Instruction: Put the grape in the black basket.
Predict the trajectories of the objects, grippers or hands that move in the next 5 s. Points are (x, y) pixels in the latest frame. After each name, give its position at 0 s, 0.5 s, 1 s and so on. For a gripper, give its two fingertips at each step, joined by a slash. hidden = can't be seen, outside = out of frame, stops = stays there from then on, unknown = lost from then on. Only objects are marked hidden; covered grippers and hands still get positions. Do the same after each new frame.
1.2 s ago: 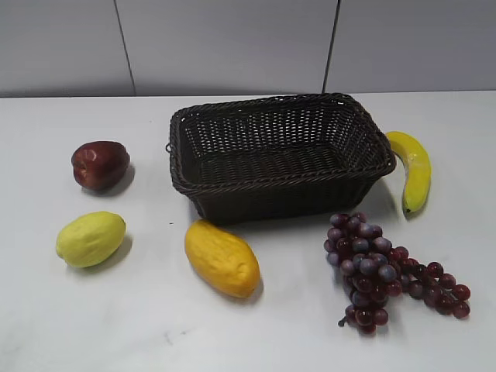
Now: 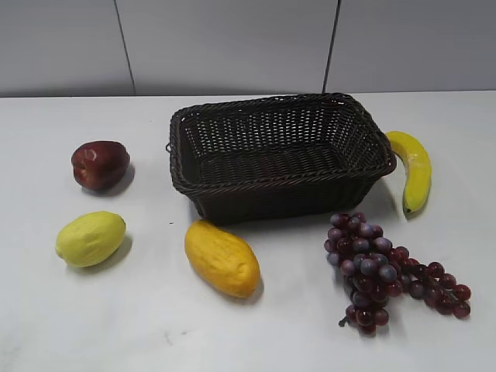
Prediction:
bunch of purple grapes: (390, 274) (390, 274) (391, 275) (373, 227) (336, 64) (304, 78) (275, 152) (273, 157) stops
robot's right gripper: outside (432, 234)/(482, 233) (355, 288)/(396, 285) (367, 250)/(386, 247) outside (298, 73)/(313, 72) (278, 153)/(309, 146) (324, 72)/(363, 69) (407, 68)/(448, 65) (473, 142)/outside outside

